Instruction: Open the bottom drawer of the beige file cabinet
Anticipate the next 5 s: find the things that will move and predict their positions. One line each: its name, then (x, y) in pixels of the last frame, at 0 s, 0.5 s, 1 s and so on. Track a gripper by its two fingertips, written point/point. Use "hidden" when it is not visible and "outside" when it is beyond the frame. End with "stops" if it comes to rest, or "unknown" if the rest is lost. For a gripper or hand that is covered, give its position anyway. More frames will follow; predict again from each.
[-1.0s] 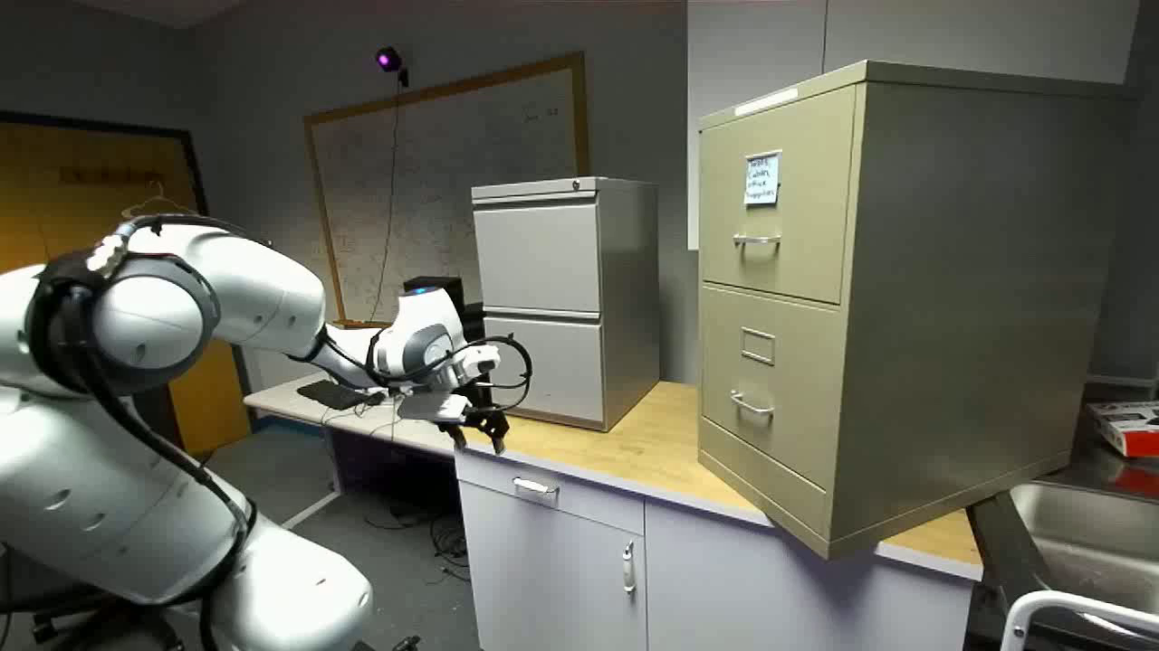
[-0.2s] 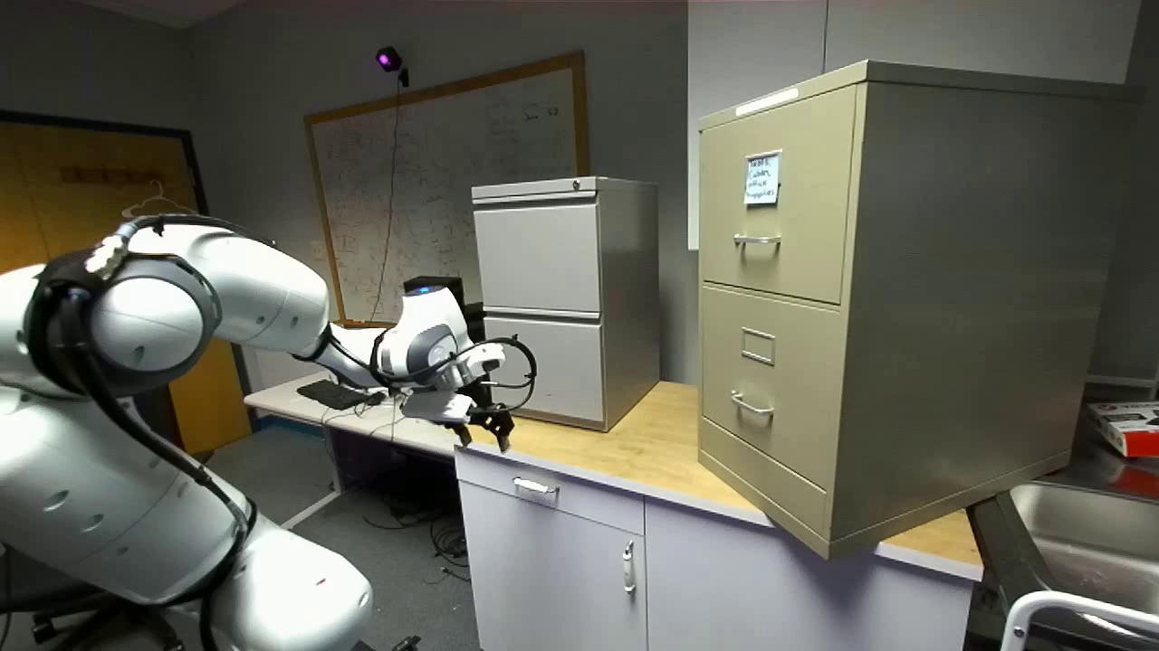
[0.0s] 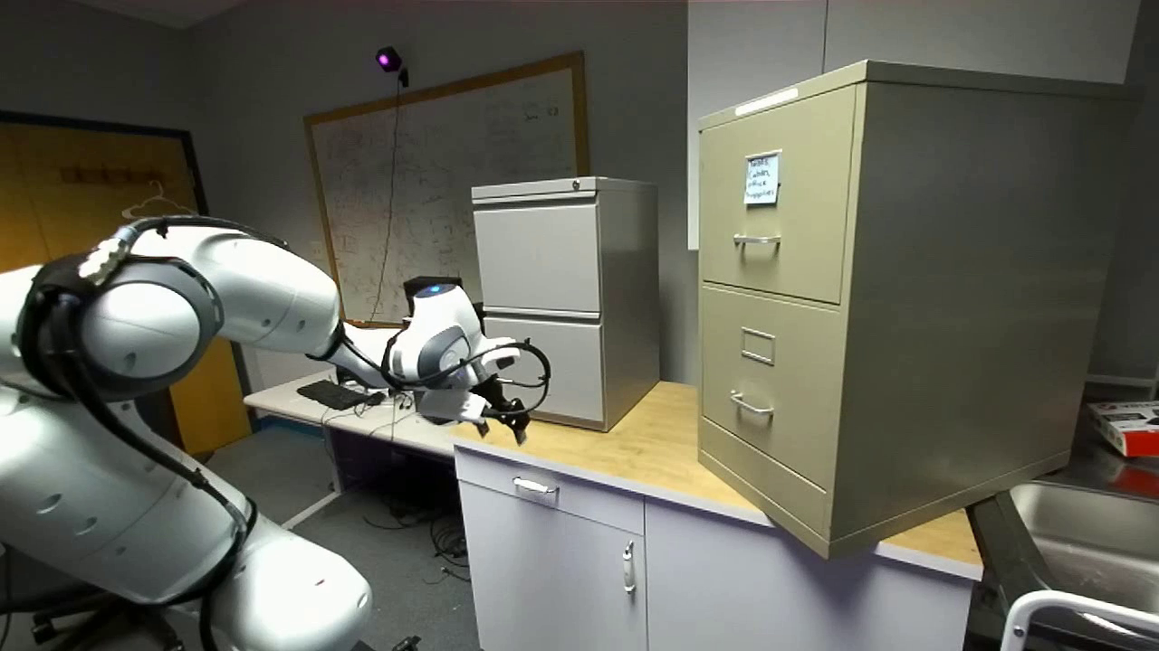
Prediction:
gripper: (521, 438)/(486, 432) (578, 427)/(545, 412) (627, 429)/(597, 400) (676, 423)/(647, 384) (731, 399)/(701, 357) (753, 390)/(726, 350) (763, 419)/(740, 378) (764, 444)/(744, 402) (767, 441)/(749, 399) (755, 424)/(748, 404) (747, 408)/(746, 405)

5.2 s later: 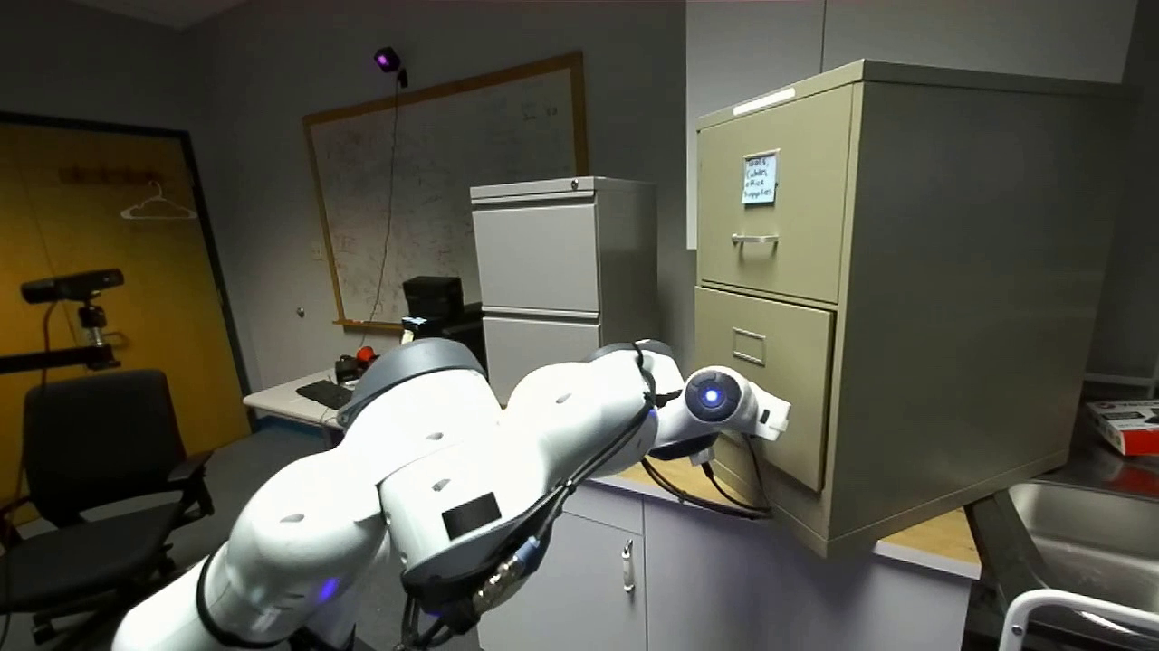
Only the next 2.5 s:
beige file cabinet drawer: (762, 385) (745, 394) (727, 404) (711, 410) stops
gripper: (742, 409)/(741, 407) (713, 416)/(713, 416) (674, 426)/(674, 426) (635, 437)/(635, 437) (635, 445)/(628, 434) (638, 455)/(622, 429)

